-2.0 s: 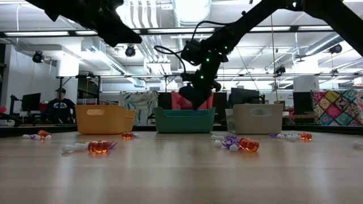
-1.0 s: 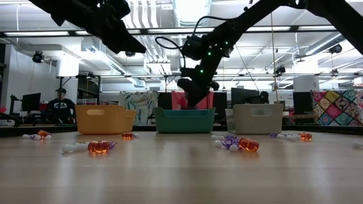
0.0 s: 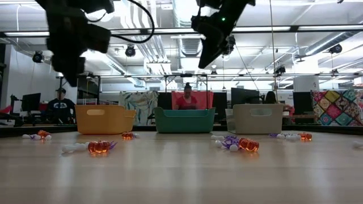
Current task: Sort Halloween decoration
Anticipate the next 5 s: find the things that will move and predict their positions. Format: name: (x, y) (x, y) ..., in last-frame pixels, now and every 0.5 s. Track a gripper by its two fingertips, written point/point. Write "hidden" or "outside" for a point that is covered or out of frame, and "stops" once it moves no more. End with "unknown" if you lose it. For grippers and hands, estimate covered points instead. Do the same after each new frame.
robot's left gripper: (72, 85)/(72, 84) (3, 89)/(5, 87) outside outside outside outside outside outside outside outside outside
robot's right gripper: (201, 67)/(202, 68) (211, 67)/(212, 68) (207, 59)/(207, 61) (207, 58)/(207, 59) (207, 59)/(208, 60) stops

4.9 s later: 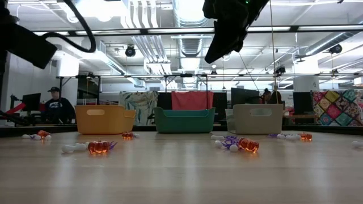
orange translucent pumpkin: hidden (49, 91) (132, 70) (204, 55) (226, 67) (233, 84) (239, 99) (239, 101) hidden hidden hidden
robot's left gripper: outside (56, 92)/(55, 91) (160, 71)/(160, 70) (205, 51)/(206, 50) (229, 66)/(231, 65) (238, 87)/(240, 86) (240, 95)/(241, 95) (238, 99)/(240, 98) (237, 99)/(241, 97) (232, 77)/(235, 75) (203, 61)/(205, 58)
robot's right gripper: (207, 61)/(208, 62) (223, 68)/(223, 68) (234, 52)/(234, 53) (237, 38)/(236, 39) (233, 31)/(232, 32) (233, 31)/(232, 33) (233, 31)/(232, 33) (233, 31)/(232, 33) (233, 31)/(232, 33) (233, 31)/(232, 33) (231, 39)/(231, 42)

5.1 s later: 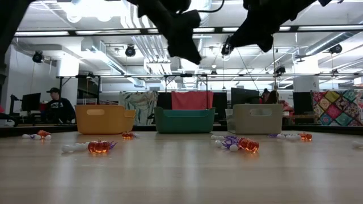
robot's left gripper: (196, 62)/(197, 59) (169, 63)/(169, 60) (178, 68)/(179, 65) (196, 84)/(197, 81) (199, 81)/(200, 79) (175, 47)/(176, 44) (164, 43)/(165, 39) (165, 44)/(165, 41) (165, 44)/(165, 41) (165, 43)/(166, 40) (164, 40)/(165, 37)
robot's right gripper: (230, 44)/(230, 47) (228, 63)/(229, 65) (237, 89)/(239, 91) (259, 105)/(262, 106) (244, 109)/(243, 109) (228, 106)/(227, 106) (229, 116)/(227, 115) (232, 145)/(230, 141) (234, 148)/(232, 145) (231, 143)/(230, 142) (226, 131)/(226, 131)

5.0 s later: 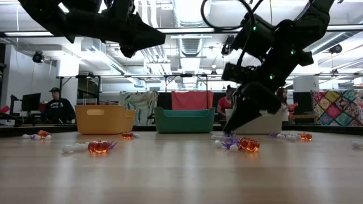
purple plastic spider: (228, 134) (222, 99) (196, 78) (187, 95) (183, 103) hidden hidden hidden hidden hidden hidden
robot's left gripper: (164, 40)/(165, 37) (164, 39)/(165, 36) (164, 34)/(165, 30) (164, 34)/(165, 30) (164, 37)/(164, 33) (163, 40)/(164, 36) (160, 52)/(161, 48) (116, 95)/(119, 92) (59, 113)/(63, 114) (49, 118)/(52, 120) (41, 122)/(48, 127)
robot's right gripper: (226, 131)/(226, 131) (214, 102)/(214, 102) (194, 76)/(194, 76) (185, 90)/(185, 90) (180, 101)/(180, 101) (179, 101)/(181, 101) (181, 88)/(185, 89) (184, 67)/(186, 68) stops

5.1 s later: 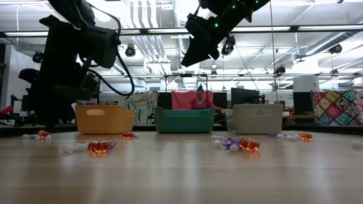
orange translucent pumpkin: (44, 134) (44, 134) (44, 134) (45, 135) (57, 130) (90, 112) (144, 82) (175, 77) (182, 130) (186, 135) (187, 136)
robot's left gripper: (41, 124)/(48, 128) (44, 127)/(50, 131) (42, 131)/(48, 135) (44, 133)/(48, 136) (50, 131)/(53, 133) (87, 114)/(88, 116) (145, 82)/(146, 81) (177, 49)/(178, 48) (186, 50)/(187, 49) (178, 91)/(177, 89) (188, 123)/(187, 124)
robot's right gripper: (183, 65)/(185, 66) (184, 67)/(186, 68) (183, 67)/(186, 68) (183, 67)/(185, 68) (183, 66)/(185, 68) (181, 66)/(183, 68) (185, 69)/(187, 70) (213, 45)/(213, 47) (222, 34)/(222, 36) (218, 50)/(218, 52) (218, 51)/(218, 53)

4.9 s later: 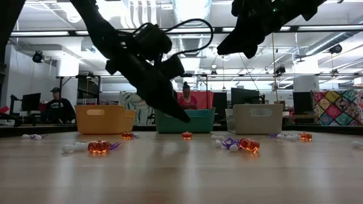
orange translucent pumpkin: (187, 135) (187, 136) (188, 136) (206, 124) (224, 112) (242, 100) hidden hidden hidden hidden hidden
robot's left gripper: (188, 120)/(187, 119) (189, 135)/(188, 137) (189, 136)/(188, 137) (208, 103)/(208, 103) (232, 75)/(234, 75) (241, 98)/(242, 98) (241, 100)/(242, 100) (239, 100)/(244, 99) (225, 64)/(229, 62) (196, 38)/(199, 34) (164, 15)/(165, 7)
robot's right gripper: (218, 50)/(218, 53) (218, 51)/(218, 53) (218, 50)/(218, 53) (219, 44)/(219, 47) (226, 21)/(225, 24) (227, 21)/(225, 24) (227, 22)/(226, 25) (227, 22)/(226, 25) (229, 26)/(228, 29) (237, 47)/(237, 51) (228, 67)/(229, 70)

